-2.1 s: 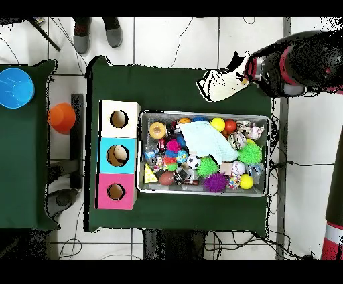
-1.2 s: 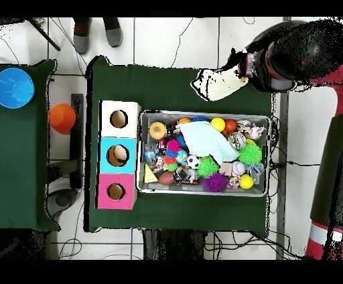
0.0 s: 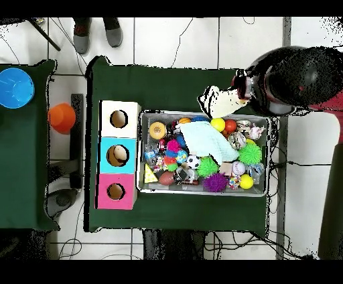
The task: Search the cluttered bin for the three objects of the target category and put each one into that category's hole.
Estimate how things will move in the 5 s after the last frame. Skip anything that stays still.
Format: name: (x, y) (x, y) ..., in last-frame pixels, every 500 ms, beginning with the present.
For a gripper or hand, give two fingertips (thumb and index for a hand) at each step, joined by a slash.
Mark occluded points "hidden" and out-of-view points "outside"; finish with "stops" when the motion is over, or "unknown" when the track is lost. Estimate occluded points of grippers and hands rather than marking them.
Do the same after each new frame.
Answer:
cream cloth: (223, 101) (214, 108) (209, 113) (201, 119) (196, 124) (196, 128) (199, 131) (197, 131) (191, 128) (186, 128) (181, 128)
blue plastic bowl: (14, 88) (13, 91) (9, 107) (0, 133) (0, 130) stops
red-orange plastic bowl: hidden hidden hidden hidden hidden hidden hidden hidden (13, 6) (15, 4) (27, 12)
gripper: (252, 91)/(252, 91) (244, 98)/(244, 98) (239, 106)/(239, 106) (229, 115)/(229, 115) (218, 126)/(218, 126) (217, 137)/(217, 137) (229, 141)/(229, 141) (222, 140)/(222, 140) (207, 139)/(207, 139) (195, 139)/(196, 139) (188, 131)/(188, 131)

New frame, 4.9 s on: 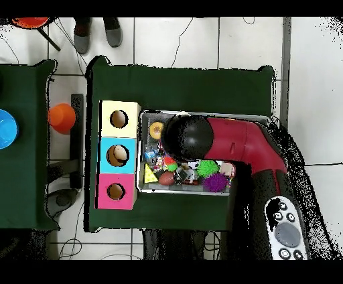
red-orange plastic bowl: (30, 9) (18, 22) (11, 24) (10, 25) (13, 24) (14, 20) (9, 23) (24, 16) hidden (5, 7) hidden
gripper: (190, 134)/(190, 134) (184, 125)/(184, 125) (189, 122)/(189, 122) (189, 120)/(201, 119) (192, 120)/(205, 120) (194, 114)/(206, 114) (194, 113)/(207, 113) (203, 97)/(216, 97) (221, 75)/(235, 77) (230, 69)/(244, 70) (229, 69)/(242, 71)

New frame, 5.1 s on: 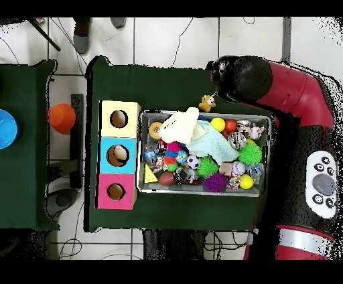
gripper: (228, 70)/(242, 71) (225, 74)/(238, 75) (224, 72)/(237, 74) (224, 69)/(236, 71) (223, 70)/(235, 71) (227, 72)/(238, 73) (228, 67)/(239, 70) (226, 65)/(237, 67) (223, 62)/(234, 64) (215, 60)/(226, 62) (208, 57)/(219, 59)

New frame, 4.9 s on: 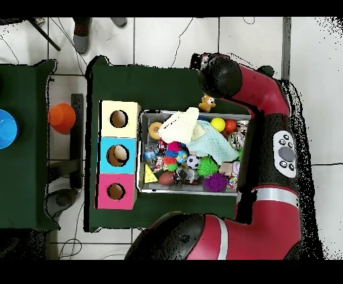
orange plastic bowl: (62, 118) (62, 118) (62, 118) (62, 118) (63, 114) (77, 77) (83, 62) (85, 49) (85, 27) hidden hidden
human hand: outside outside outside (57, 64)/(55, 76) (64, 89)/(59, 103) (71, 77)/(71, 88) (79, 72)/(77, 80) (80, 55)/(80, 61) (72, 24)/(70, 30) outside outside
gripper: (208, 57)/(219, 59) (208, 58)/(219, 60) (205, 65)/(216, 67) (203, 70)/(213, 72) (201, 75)/(211, 77) (203, 75)/(213, 77) (206, 75)/(217, 77) (211, 76)/(221, 78) (211, 76)/(221, 79) (210, 77)/(221, 79) (209, 79)/(219, 81)

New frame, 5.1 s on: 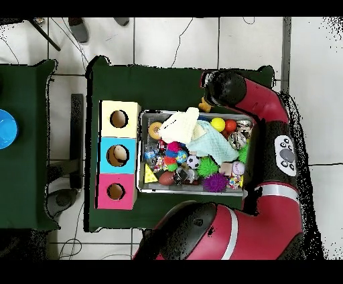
gripper: (209, 79)/(219, 81) (205, 86)/(215, 88) (203, 90)/(213, 92) (202, 92)/(212, 94) (200, 96)/(209, 98) (200, 97)/(209, 99) (200, 97)/(210, 99) (204, 93)/(214, 95) (208, 92)/(218, 94) (209, 93)/(218, 95) (207, 97)/(216, 99)

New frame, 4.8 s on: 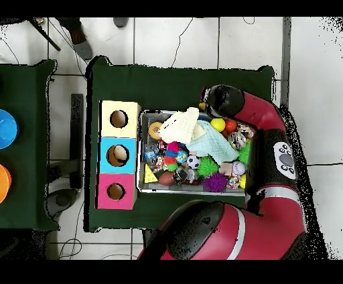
small brown plush animal: (207, 103) (207, 103) (207, 103) (207, 103) (207, 103) (207, 103) (208, 103) (209, 103) (212, 100) (216, 94) (219, 90)
gripper: (208, 95)/(217, 97) (205, 99)/(215, 100) (205, 99)/(215, 101) (206, 99)/(215, 101) (208, 100)/(217, 102) (213, 101)/(213, 101) (216, 101)/(216, 101) (217, 102)/(217, 102) (220, 101)/(220, 101) (227, 92)/(227, 92) (230, 88)/(230, 88)

